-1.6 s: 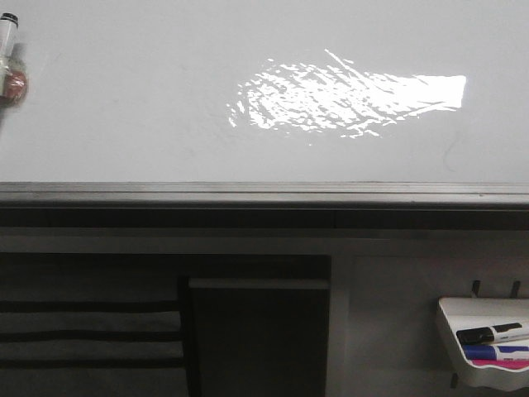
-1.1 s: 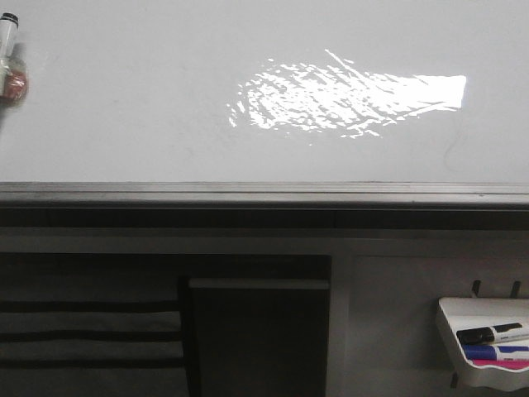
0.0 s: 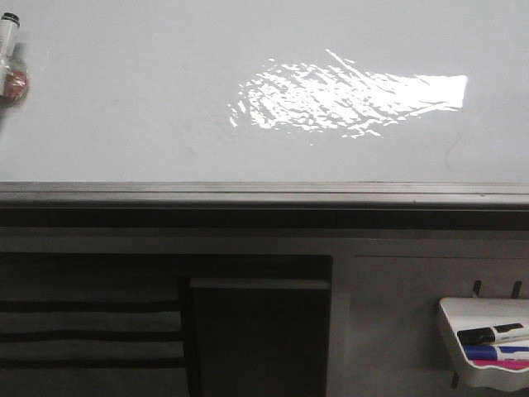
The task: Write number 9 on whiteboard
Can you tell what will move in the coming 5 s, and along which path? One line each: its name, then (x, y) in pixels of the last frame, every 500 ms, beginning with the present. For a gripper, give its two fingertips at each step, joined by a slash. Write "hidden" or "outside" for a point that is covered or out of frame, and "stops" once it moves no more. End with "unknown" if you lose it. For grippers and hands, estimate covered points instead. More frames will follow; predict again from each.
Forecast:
white marker with taped red magnet: (8, 66) (8, 66) (8, 66) (8, 66) (8, 66) (8, 66) (8, 66) (8, 66) (7, 74) (15, 75) (75, 51)
left gripper: outside outside outside outside outside outside (22, 122)/(10, 76) (16, 127)/(16, 82) outside outside (29, 115)/(25, 80)

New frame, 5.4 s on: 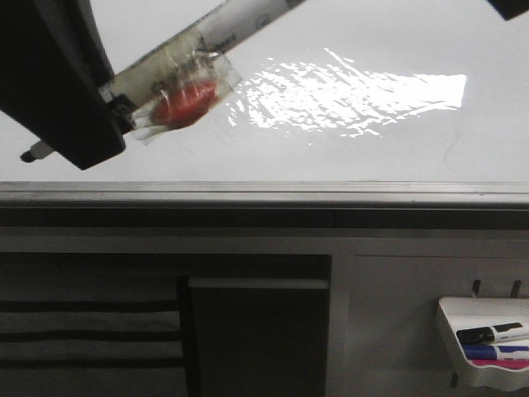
white marker with taped red magnet: (175, 73) (176, 75) (176, 74) (182, 70) (390, 14) (384, 32) (378, 50) (374, 60) (369, 53) (363, 46) (357, 39)
left gripper: (104, 157)/(114, 103) (107, 160)/(116, 106) (107, 159)/(116, 105) (102, 162)/(118, 93) outside outside outside outside outside outside (182, 53)/(184, 4)
right gripper: (507, 17)/(493, 0) (238, 94)/(208, 55) (220, 86)/(193, 50) (221, 84)/(193, 49) (443, 10)/(422, 2) (431, 29)/(409, 19) (419, 49)/(396, 37) (410, 61)/(386, 47) (411, 52)/(387, 34) (412, 43)/(388, 20) (413, 34)/(388, 7)

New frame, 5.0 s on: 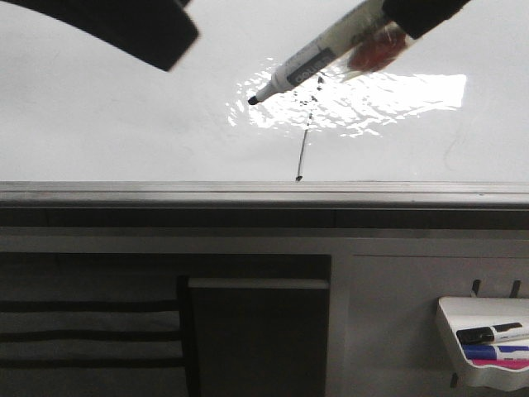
white marker with taped red magnet: (357, 39) (362, 41) (366, 45) (279, 45) (130, 49) (11, 52) (14, 58) (18, 64) stops
left gripper: (182, 53)/(184, 4) (330, 114)/(322, 70) (324, 106)/(322, 66) (246, 96)/(245, 60) (110, 94)/(115, 49) (2, 93)/(12, 40) outside outside outside outside outside
right gripper: (413, 34)/(388, 7) (417, 36)/(393, 8) (422, 41)/(396, 12) outside outside outside outside outside outside outside outside

